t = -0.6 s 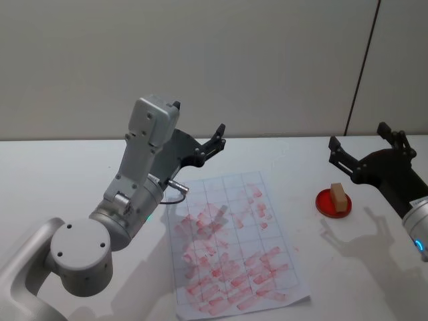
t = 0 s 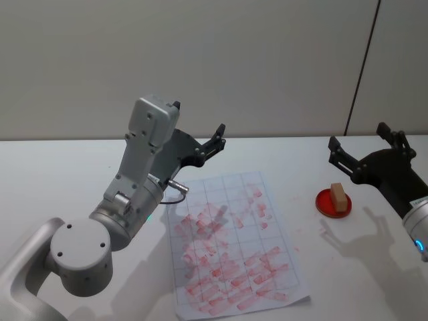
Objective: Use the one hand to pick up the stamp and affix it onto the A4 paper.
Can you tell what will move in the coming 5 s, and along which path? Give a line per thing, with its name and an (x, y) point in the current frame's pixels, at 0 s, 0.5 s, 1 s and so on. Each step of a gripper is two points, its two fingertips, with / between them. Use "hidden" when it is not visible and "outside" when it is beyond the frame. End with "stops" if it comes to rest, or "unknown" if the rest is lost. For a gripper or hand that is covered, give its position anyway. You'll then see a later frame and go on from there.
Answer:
wooden stamp: (338, 197) (338, 197) (338, 197) (338, 197) (339, 197) (339, 197) (341, 198) (345, 199) (346, 195) (345, 181) (325, 147)
right gripper: (333, 138)/(382, 124) (330, 149)/(379, 138) (327, 161)/(375, 152) (324, 173)/(372, 167) (327, 180)/(366, 175) (330, 188)/(359, 183) (334, 194)/(355, 190) (340, 196)/(354, 194) (341, 193)/(356, 191) (340, 180)/(355, 178) (320, 146)/(336, 143)

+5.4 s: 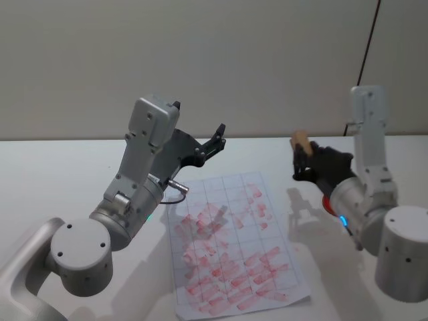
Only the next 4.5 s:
wooden stamp: (302, 145) (275, 181) (255, 210) (248, 219) (248, 217) (257, 201) (282, 183) (318, 189) (337, 193) (345, 196)
right gripper: (298, 144)/(313, 142) (271, 181)/(285, 178) (251, 209)/(265, 206) (245, 218)/(258, 215) (244, 217)/(258, 214) (252, 202)/(267, 198) (277, 184)/(292, 182) (312, 190)/(328, 188) (332, 192)/(348, 190) (339, 191)/(356, 189)

